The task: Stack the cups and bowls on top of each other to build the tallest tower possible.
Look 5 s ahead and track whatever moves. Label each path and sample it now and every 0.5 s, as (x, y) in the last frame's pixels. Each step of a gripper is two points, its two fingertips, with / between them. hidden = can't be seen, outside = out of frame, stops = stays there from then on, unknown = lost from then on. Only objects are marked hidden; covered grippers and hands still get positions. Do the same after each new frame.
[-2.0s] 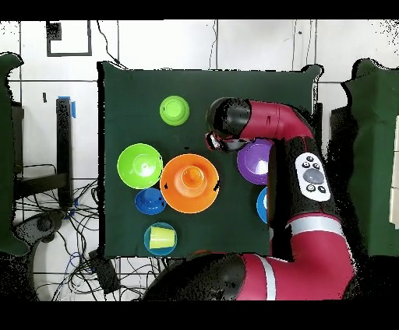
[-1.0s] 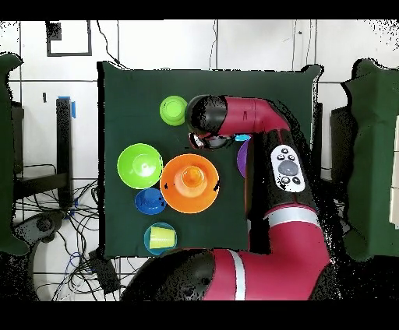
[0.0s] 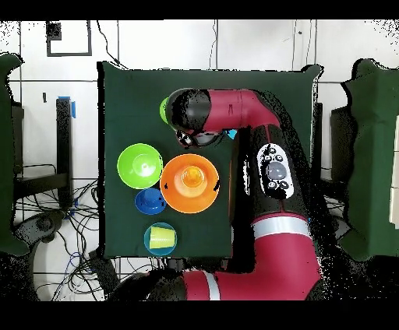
gripper: (194, 140)/(206, 134) (190, 150)/(201, 144) (185, 156)/(196, 149) (180, 165)/(191, 158) (173, 177)/(184, 171) (165, 175)/(176, 169) (161, 171)/(172, 165) (156, 166)/(167, 160) (148, 168)/(158, 162) stops

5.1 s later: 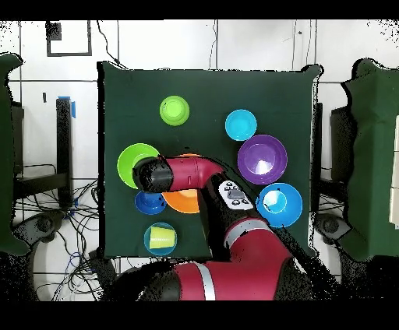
gripper: (146, 169)/(156, 163) (146, 169)/(156, 163) (147, 168)/(157, 162) (147, 167)/(158, 161) (147, 168)/(158, 162) (145, 164)/(155, 158) (145, 164)/(155, 158) (146, 159)/(157, 153) (149, 153)/(160, 147) (156, 145)/(167, 139) (155, 145)/(166, 139)

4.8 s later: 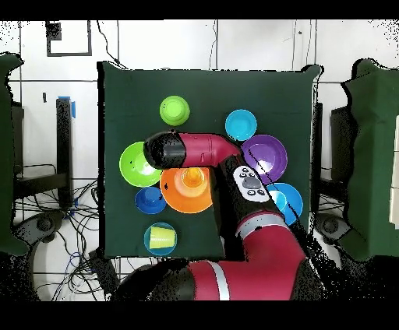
large green bowl: (142, 164) (142, 164) (142, 164) (139, 164) (138, 164) (137, 165) (136, 166) (131, 164) (128, 165) (126, 168) (125, 169)
gripper: (156, 143)/(167, 137) (152, 148)/(163, 142) (149, 151)/(159, 146) (152, 151)/(155, 150) (154, 150)/(154, 150) (154, 152)/(154, 152) (153, 154)/(153, 154) (148, 152)/(148, 152) (146, 156)/(146, 156) stops

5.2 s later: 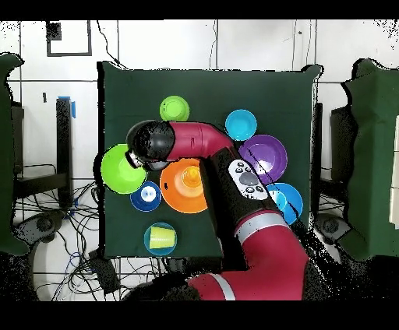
large green bowl: (125, 169) (126, 164) (128, 154) (132, 145) (137, 139) (149, 138) (164, 136) (171, 141) (173, 142) (175, 146) (179, 150)
gripper: (143, 156)/(143, 156) (145, 151)/(145, 151) (148, 139)/(148, 139) (155, 129)/(155, 129) (160, 126)/(160, 126) (173, 125)/(173, 125) (186, 125)/(186, 125) (194, 129)/(194, 129) (197, 129)/(197, 129) (198, 135)/(198, 135) (201, 138)/(201, 138)

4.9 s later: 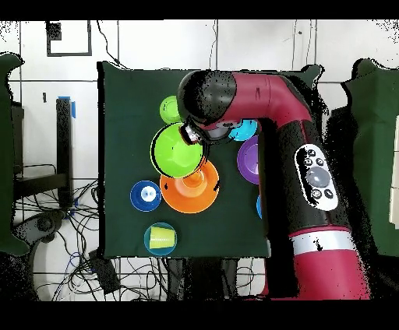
large green bowl: (178, 150) (182, 151) (186, 149) (188, 149) (188, 154) (189, 153) (191, 153) (191, 153) (191, 153) (192, 153) (191, 159)
gripper: (200, 138)/(200, 138) (205, 140)/(205, 140) (209, 138)/(209, 138) (210, 138)/(210, 138) (210, 143)/(210, 143) (213, 142)/(213, 142) (214, 142)/(214, 142) (214, 142)/(214, 142) (214, 142)/(214, 142) (215, 142)/(215, 142) (214, 148)/(214, 148)

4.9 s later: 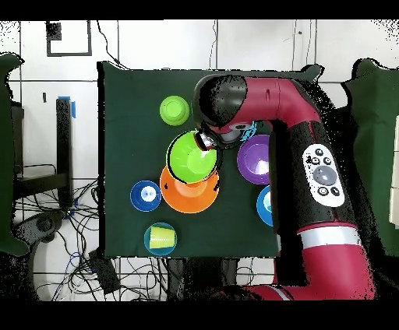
large green bowl: (192, 157) (188, 166) (185, 174) (186, 171) (188, 163) (187, 160) (184, 160) (182, 161) (181, 164) (180, 167) (180, 171)
gripper: (215, 146)/(215, 146) (212, 154)/(212, 154) (208, 162)/(208, 162) (209, 163)/(209, 163) (212, 153)/(212, 153) (211, 151)/(211, 151) (207, 151)/(207, 151) (205, 152)/(205, 152) (203, 155)/(203, 155) (202, 157)/(202, 157) (202, 161)/(202, 161)

